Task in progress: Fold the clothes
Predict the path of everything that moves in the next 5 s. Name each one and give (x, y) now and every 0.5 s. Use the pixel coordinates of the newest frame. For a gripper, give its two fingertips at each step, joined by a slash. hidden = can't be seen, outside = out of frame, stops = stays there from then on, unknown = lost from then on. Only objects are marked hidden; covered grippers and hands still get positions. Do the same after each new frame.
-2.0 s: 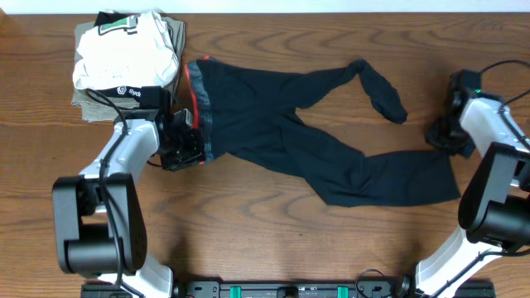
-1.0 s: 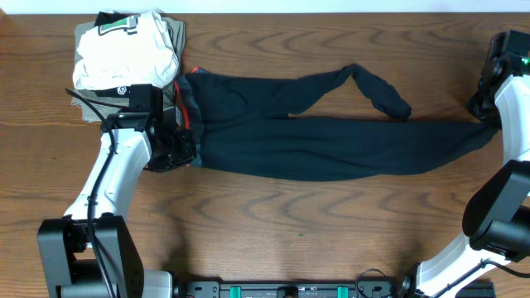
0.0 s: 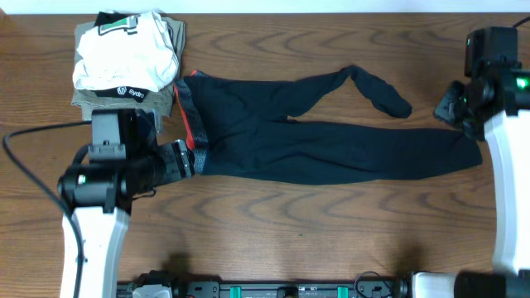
robot's left gripper: (161, 163)/(194, 155) (167, 174)/(209, 173) (167, 176)/(213, 180) (154, 166)/(203, 171) (175, 178)/(221, 186) (170, 180)/(217, 179) (172, 173)/(219, 162) (171, 160)/(212, 146) (177, 168)/(216, 157) (186, 171)/(223, 165) (202, 180)/(208, 179)
robot's right gripper: (447, 111)/(469, 122) (403, 128)/(440, 140) (380, 132)/(425, 141) (378, 132)/(428, 142) (372, 127)/(421, 137) (365, 123)/(412, 132) (363, 117)/(409, 125) (362, 135)/(406, 143) (362, 138)/(407, 145) (362, 138)/(407, 145) (363, 142)/(408, 149)

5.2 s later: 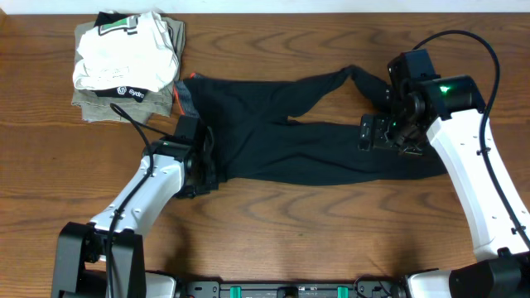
dark leggings with red waistband: (305, 134) (301, 139) (299, 142) (298, 144) stops
robot's left gripper: (202, 188)/(205, 187) (185, 185)/(186, 184) (182, 189)/(183, 189) (178, 191)/(178, 191) (178, 191)/(178, 191) (172, 191)/(173, 191) stops
robot's right gripper: (363, 142)/(408, 150) (367, 155)/(410, 165) (376, 154)/(409, 168) (392, 156)/(400, 159) (402, 164)/(406, 166) (412, 163)/(412, 163) (409, 169)/(409, 169) (433, 178)/(433, 178) (434, 181)/(434, 181) (439, 151)/(439, 151) (449, 162)/(449, 162)

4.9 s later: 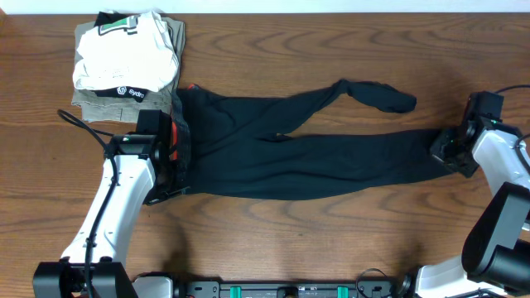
dark leggings with red waistband: (296, 147) (296, 147) (296, 147) (301, 151) (299, 161) (296, 169) stops
robot's left gripper: (172, 192)/(173, 192) (172, 191)/(173, 191) (172, 191)/(173, 191) (175, 190)/(176, 190) (174, 211)/(174, 211) (159, 218)/(173, 212) (153, 196)/(173, 187) (171, 166)/(194, 159) (186, 162)/(209, 158) (180, 156)/(218, 149) (187, 137)/(224, 132)
robot's right gripper: (445, 159)/(445, 159) (452, 163)/(452, 163) (452, 172)/(452, 172) (469, 194)/(469, 194) (471, 195)/(471, 195) (482, 194)/(482, 194) (469, 139)/(488, 164) (406, 94)/(442, 112) (402, 100)/(439, 116) (402, 115)/(437, 132) (399, 121)/(432, 138)

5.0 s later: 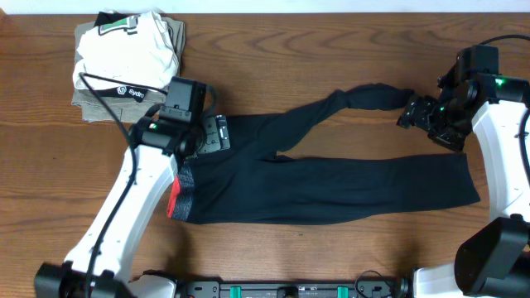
robot's right gripper: (399, 121)/(432, 138) (394, 94)/(425, 110) (355, 93)/(383, 107) (357, 85)/(381, 101) (376, 109)/(381, 111) (415, 94)/(415, 94) (352, 71)/(375, 83) (324, 91)/(345, 100) (336, 100)/(336, 100) (359, 86)/(359, 86) (370, 95)/(377, 97)

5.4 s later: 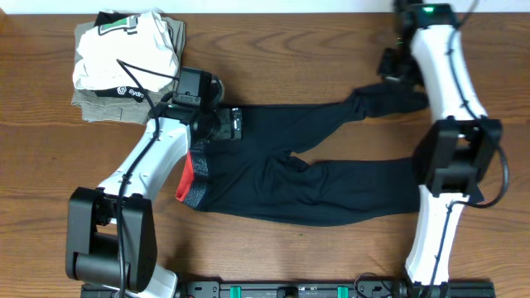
robot's left gripper: (211, 127)/(243, 125) (224, 135)/(255, 135) (224, 135)/(255, 135) (220, 134)/(251, 134) (220, 134)/(251, 134) (220, 134)/(251, 134) (220, 134)/(251, 134) (218, 134)/(250, 134) (217, 133)/(249, 133) (196, 132)/(227, 127) (201, 126)/(233, 122)
robot's right gripper: (395, 85)/(400, 86) (406, 92)/(406, 92) (403, 117)/(403, 117) (432, 121)/(432, 121) (420, 100)/(420, 100) (415, 82)/(415, 82) (406, 104)/(406, 104) (432, 114)/(432, 114) (441, 121)/(441, 121) (458, 113)/(458, 113) (436, 107)/(436, 107)

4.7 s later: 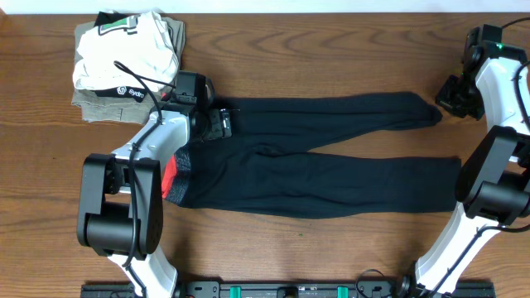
robot's left gripper: (196, 132)/(228, 127) (204, 110)/(238, 108) (197, 114)/(231, 110) (183, 115)/(217, 109) (187, 123)/(219, 117) (187, 125)/(220, 119) stops
robot's right gripper: (454, 112)/(454, 112) (415, 102)/(417, 103) (400, 98)/(428, 110) (413, 94)/(448, 111) (420, 109)/(449, 123) (432, 122)/(432, 122) (461, 118)/(461, 118) (453, 105)/(479, 115) (449, 96)/(478, 109) (438, 112)/(460, 123) (448, 121)/(450, 122)

